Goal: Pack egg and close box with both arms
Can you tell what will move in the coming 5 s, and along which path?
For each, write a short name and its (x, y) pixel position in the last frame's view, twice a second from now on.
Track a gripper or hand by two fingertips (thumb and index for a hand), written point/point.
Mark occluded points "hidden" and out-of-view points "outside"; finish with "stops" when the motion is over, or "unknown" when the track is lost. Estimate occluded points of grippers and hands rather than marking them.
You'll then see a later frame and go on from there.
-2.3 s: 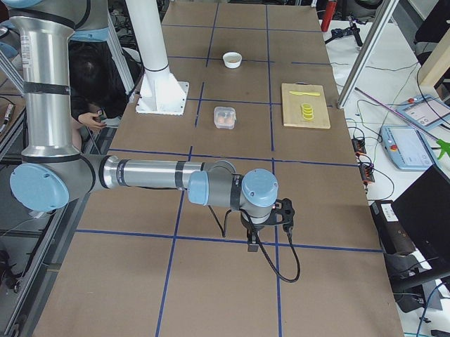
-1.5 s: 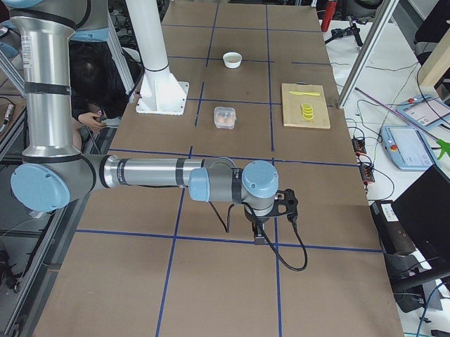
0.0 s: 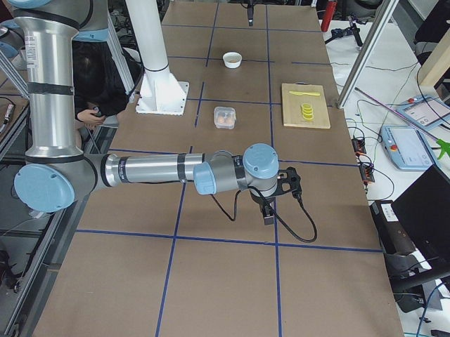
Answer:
robot's left gripper: (248, 25)/(248, 30) (240, 39)/(241, 46) (236, 49)/(237, 55) (233, 54)/(234, 60) (233, 56)/(234, 62) (232, 57)/(233, 63) (230, 58)/(231, 65) (230, 59)/(231, 65) (230, 60)/(231, 65) (230, 60)/(231, 64) (229, 54)/(230, 57)

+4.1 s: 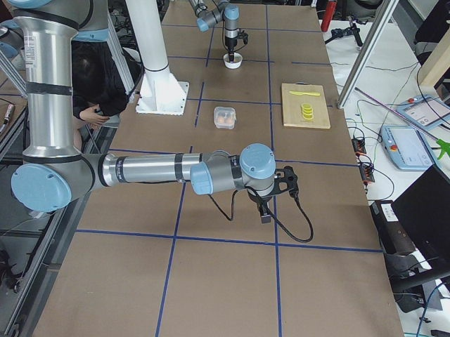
brown egg: (232, 60) (235, 58) (238, 55) (240, 53) (235, 71) (231, 88) (231, 102) (232, 105) (233, 109) (231, 113) (230, 115)
human hand: (98, 107)/(108, 118) (98, 109)/(106, 121) (97, 110)/(104, 124) (96, 112)/(101, 126) (96, 112)/(103, 126) (96, 112)/(105, 126) (97, 112)/(105, 126) (99, 111)/(107, 124) (100, 110)/(109, 122) (102, 108)/(111, 119) (103, 107)/(112, 118)
robot's left gripper: (230, 60)/(231, 65) (230, 60)/(231, 64) (230, 52)/(231, 55) (239, 54)/(240, 57) (238, 75)/(239, 76) (230, 93)/(230, 94) (232, 104)/(230, 105) (232, 109)/(230, 111) (233, 111)/(231, 113) (233, 106)/(229, 110) (238, 95)/(235, 99)

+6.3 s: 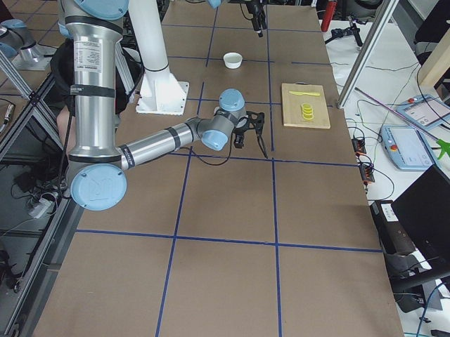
robot's left gripper: (266, 26)/(262, 34) (272, 14)/(268, 23) (273, 11)/(269, 19) (274, 8)/(270, 18) (268, 11)/(264, 19) (272, 1)/(267, 10) outside outside outside outside outside
robot's right gripper: (241, 129)/(239, 144) (226, 129)/(226, 130) (222, 113)/(222, 113) (228, 87)/(228, 87) (232, 75)/(232, 80) (247, 81)/(247, 95) (261, 108)/(266, 121) (263, 151)/(270, 169) (260, 186)/(264, 208) (250, 199)/(251, 221) (240, 218)/(240, 242)

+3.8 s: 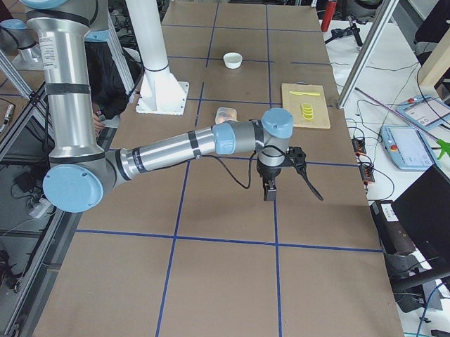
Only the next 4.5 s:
robot's left gripper: outside outside outside stops
robot's right gripper: (262, 176)/(266, 198) (256, 194)/(258, 216) (242, 211)/(242, 235) (240, 219)/(240, 244) stops

